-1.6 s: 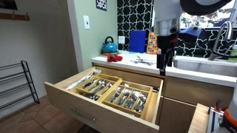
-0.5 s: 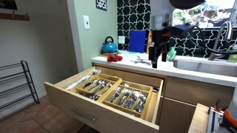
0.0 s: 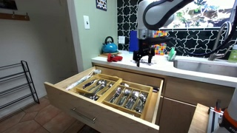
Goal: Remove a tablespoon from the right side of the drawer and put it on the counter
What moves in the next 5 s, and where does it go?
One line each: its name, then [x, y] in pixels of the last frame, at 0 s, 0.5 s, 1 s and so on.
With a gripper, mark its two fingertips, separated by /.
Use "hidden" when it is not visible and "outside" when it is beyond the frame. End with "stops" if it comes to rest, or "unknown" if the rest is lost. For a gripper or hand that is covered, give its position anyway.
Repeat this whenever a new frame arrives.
gripper: [149, 63]/[139, 66] [143, 67]/[132, 70] [141, 67]/[131, 71] [141, 67]/[131, 70] [138, 71]/[129, 75] [134, 76]/[125, 79] [133, 77]/[124, 80] [132, 80]/[123, 83] [131, 82]/[122, 85] [131, 83]/[123, 86] [132, 83]/[124, 86]

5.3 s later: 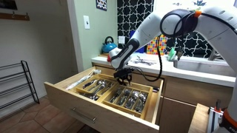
silver tablespoon: [135, 88] [135, 88] [135, 87] [135, 86] [135, 81] [137, 74] [139, 64] [141, 63] [142, 62] stops
gripper: [130, 85]/[126, 86] [129, 85]/[126, 86] [127, 84]/[126, 85] [128, 81]/[128, 82] [127, 76]/[126, 76] [127, 69]/[127, 70] [130, 62]/[129, 62] [132, 57]/[132, 58] [135, 59]/[134, 59] [135, 60]/[135, 61] [135, 62]/[135, 62]

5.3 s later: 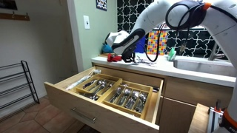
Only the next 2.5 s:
gripper: [135, 61]/[135, 62] [136, 61]/[135, 62] [137, 59]/[133, 63] [135, 58]/[128, 64] [126, 60]/[118, 67] [125, 66]/[117, 74]

